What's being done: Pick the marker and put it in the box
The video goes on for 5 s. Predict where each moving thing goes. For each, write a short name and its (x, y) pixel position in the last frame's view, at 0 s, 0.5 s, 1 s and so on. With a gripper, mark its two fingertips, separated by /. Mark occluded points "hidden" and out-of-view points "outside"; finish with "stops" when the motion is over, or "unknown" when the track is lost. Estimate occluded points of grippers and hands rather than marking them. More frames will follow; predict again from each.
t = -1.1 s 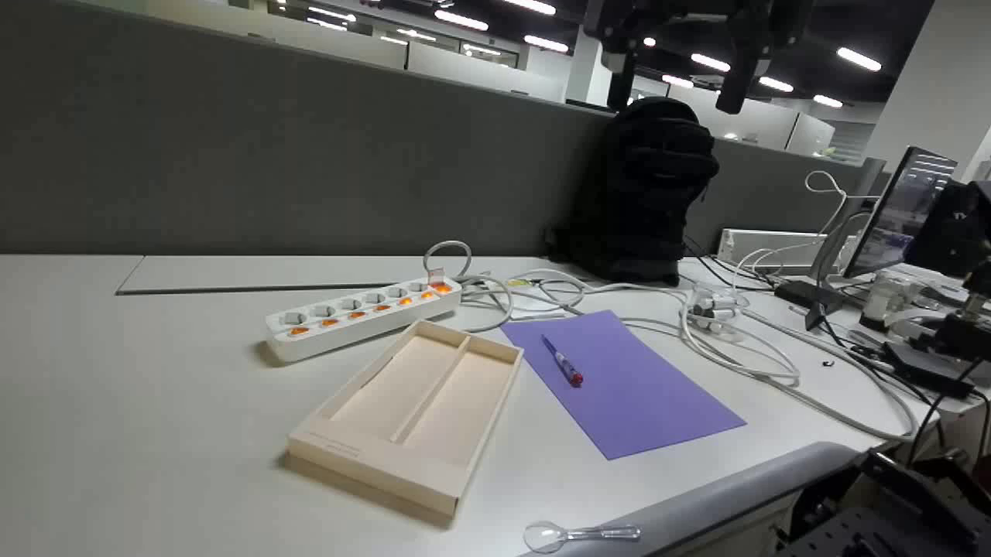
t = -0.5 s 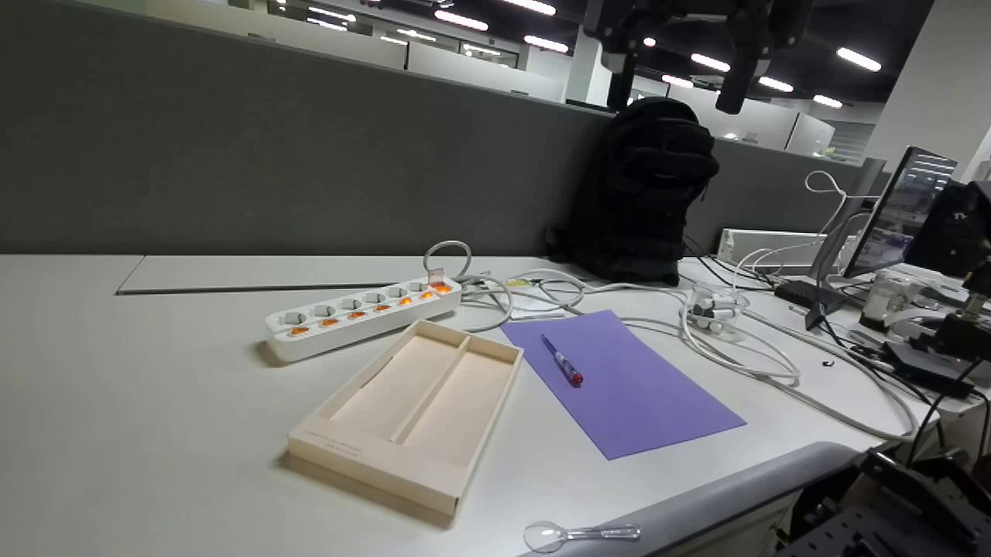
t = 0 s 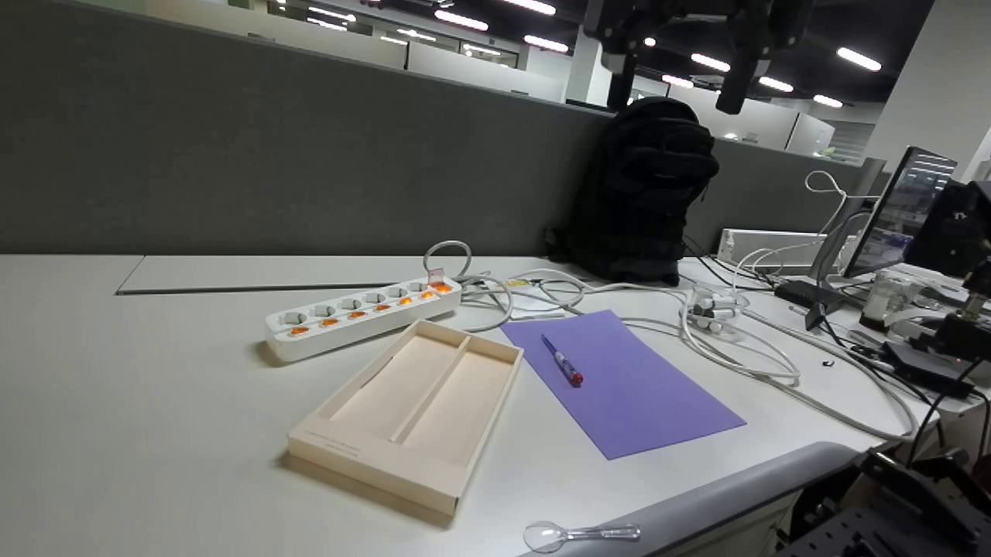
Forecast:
black two-finger gripper: (616, 108)/(726, 111) (626, 147)/(729, 154) (615, 205)/(707, 223) (607, 232)/(693, 253) (607, 254)/(689, 271) (607, 282)/(678, 288) (588, 304)/(651, 304) (561, 326)/(620, 326) (542, 346)/(601, 349) (543, 359)/(593, 364) (554, 367)/(586, 370)

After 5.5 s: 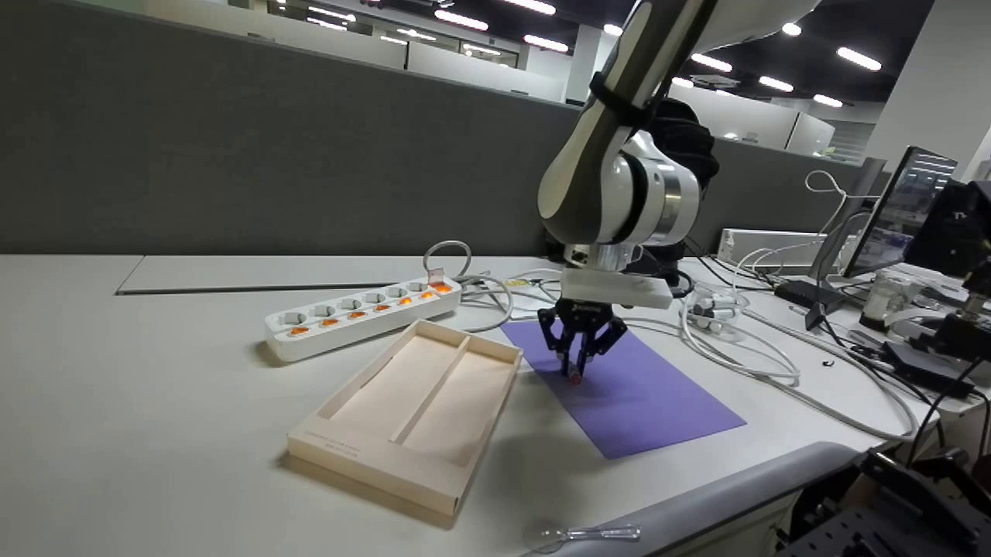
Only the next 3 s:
pen-like marker with red cap: (571, 359) (552, 328) (525, 326) (498, 333) (480, 353) (480, 362) (474, 360)
black two-finger gripper: (565, 374)/(579, 376) (542, 342)/(555, 345) (514, 342)/(527, 345) (487, 352)/(501, 355) (471, 371)/(485, 374) (452, 363)/(494, 375) (432, 331)/(495, 359)

